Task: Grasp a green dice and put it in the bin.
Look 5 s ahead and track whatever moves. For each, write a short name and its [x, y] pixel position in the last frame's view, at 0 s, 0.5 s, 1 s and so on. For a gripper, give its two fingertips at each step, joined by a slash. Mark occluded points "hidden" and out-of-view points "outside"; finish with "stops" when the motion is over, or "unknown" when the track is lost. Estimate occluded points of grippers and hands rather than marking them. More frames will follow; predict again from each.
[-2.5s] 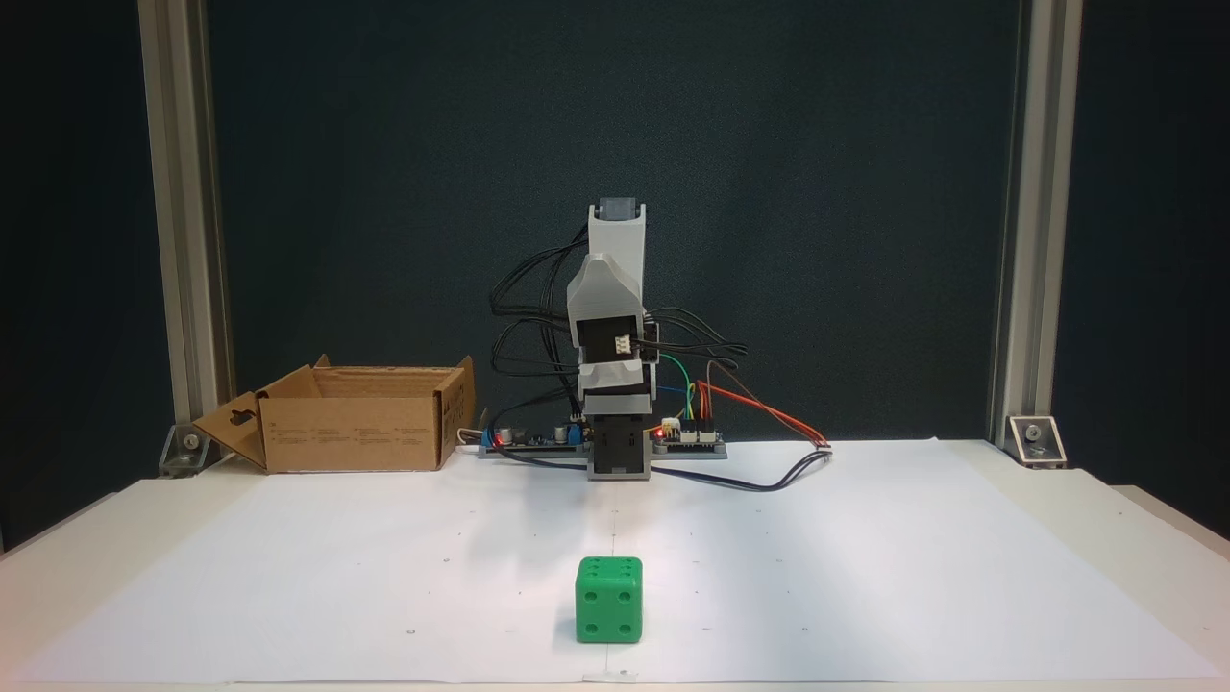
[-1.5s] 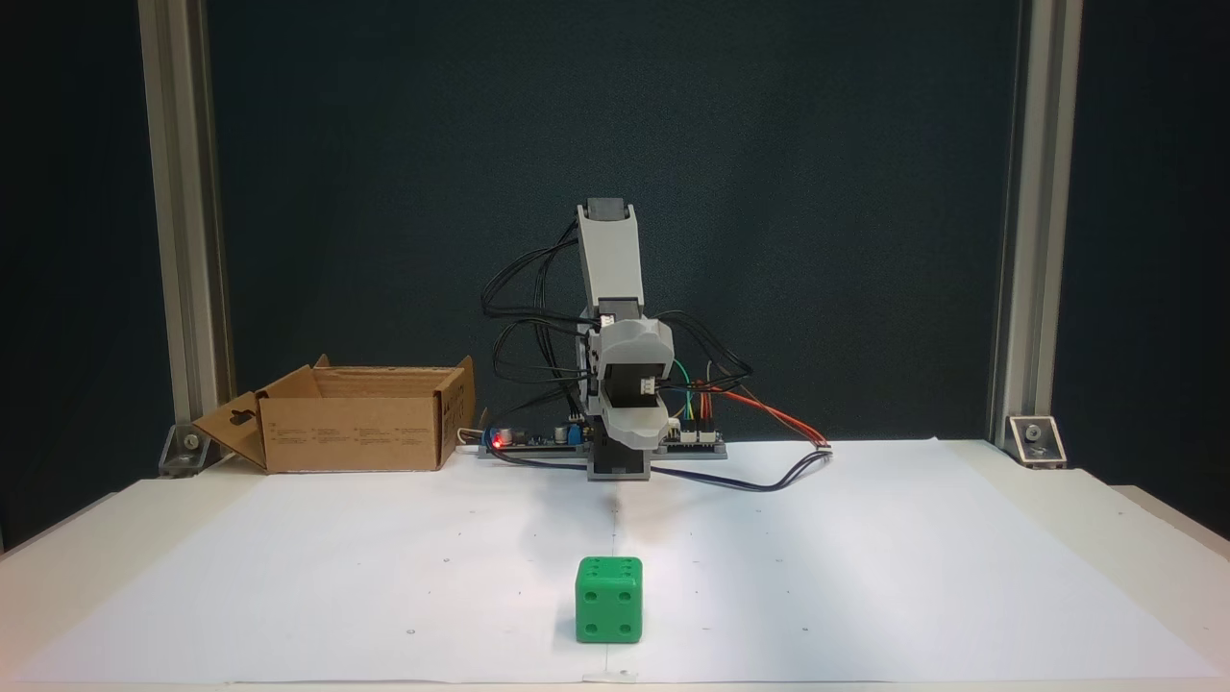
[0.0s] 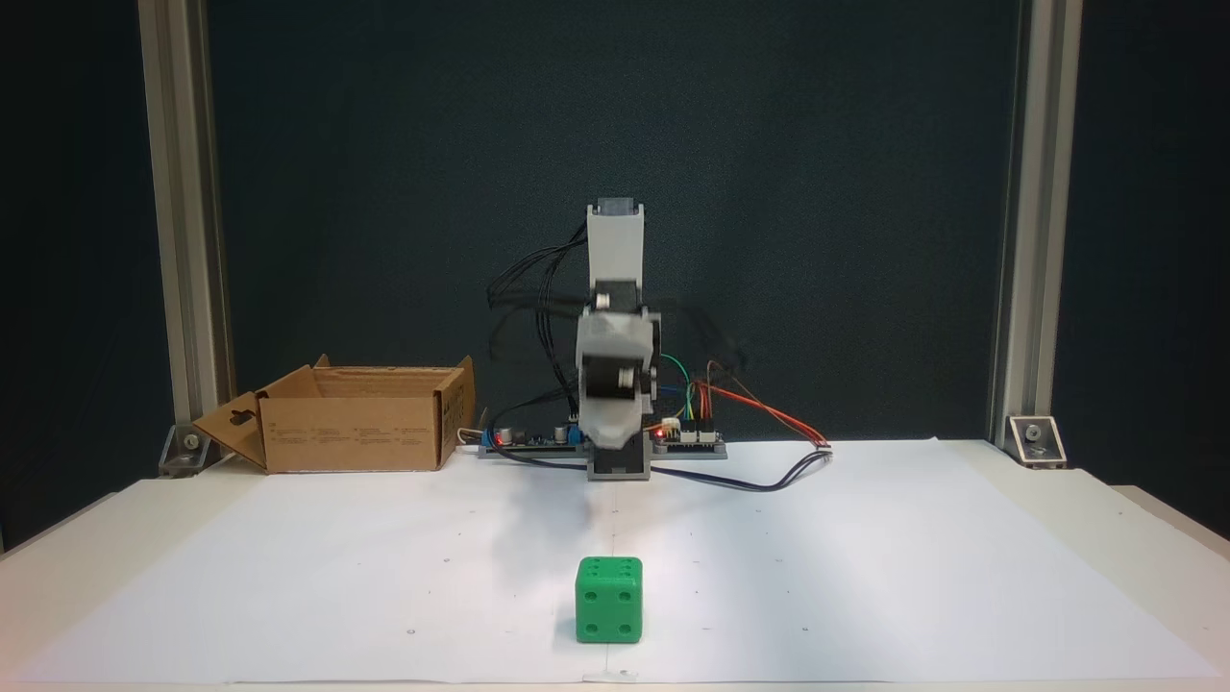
gripper: [630, 259]/[621, 345] [630, 241]/[622, 327] [633, 263]/[630, 325] [634, 342]/[630, 385] [618, 455]/[620, 473] [617, 507]/[619, 514] [613, 593]/[616, 583] [608, 635]/[612, 620] [608, 665]/[612, 644] [606, 680]/[612, 658] [602, 684]/[609, 662]

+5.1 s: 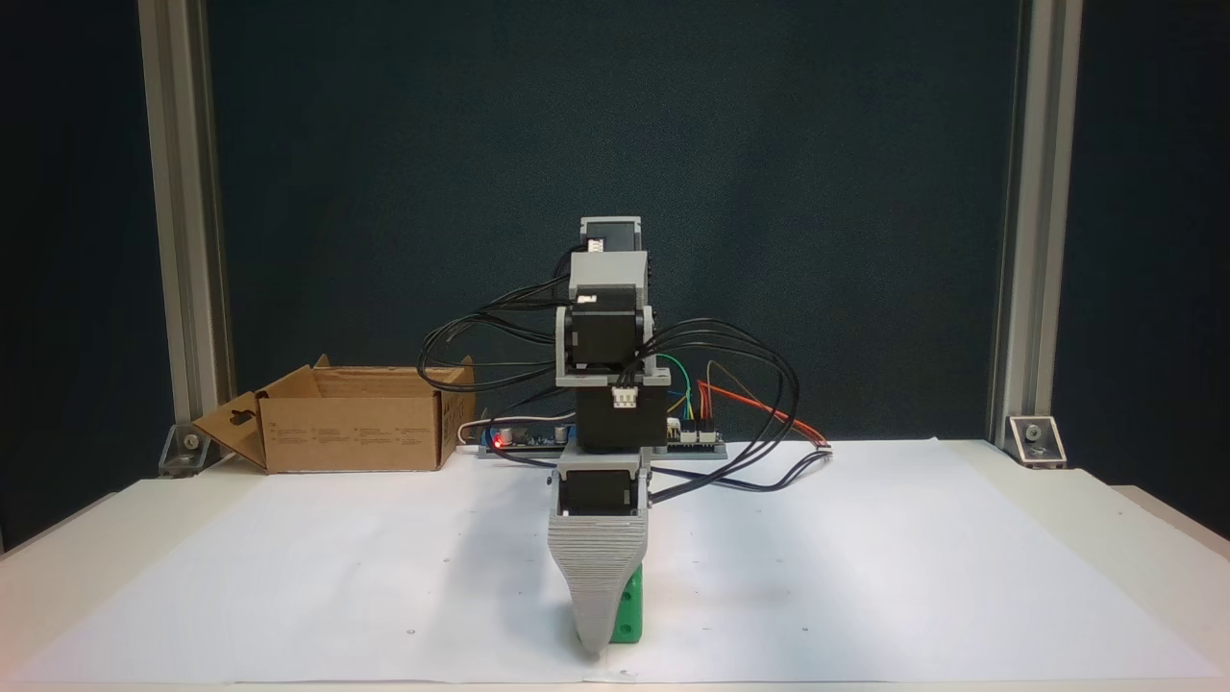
green dice: [609, 600] [609, 598] [611, 570] [568, 473] [457, 324] [386, 329] hidden hidden hidden hidden hidden
gripper: [600, 684]/[608, 664] [593, 684]/[601, 667] [611, 683]/[614, 672] [606, 469]/[609, 481] [398, 285]/[421, 310] [291, 297]/[319, 312] [287, 379]/[315, 389] [267, 345]/[319, 367] [266, 143]/[314, 215] [542, 187]/[559, 278] [594, 201]/[601, 294]

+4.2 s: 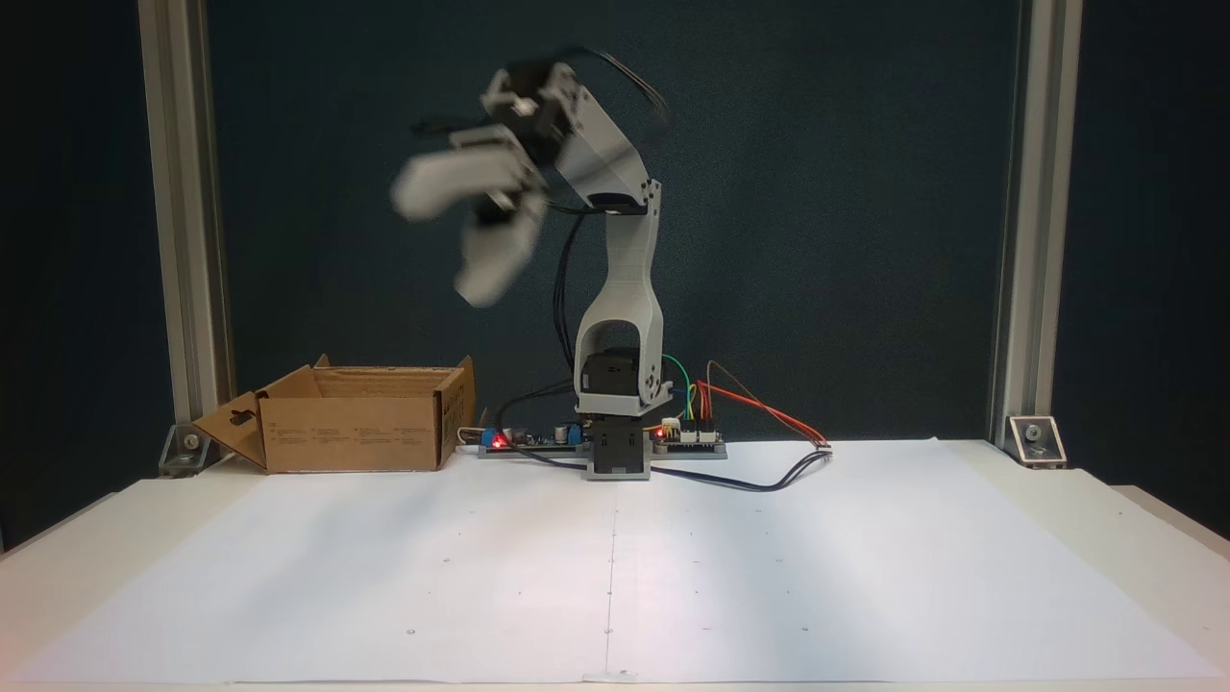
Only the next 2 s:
gripper: [377, 138]/[417, 224] [557, 222]/[570, 311] [599, 198]/[605, 290] [603, 218]/[608, 302] [607, 231]/[611, 308]

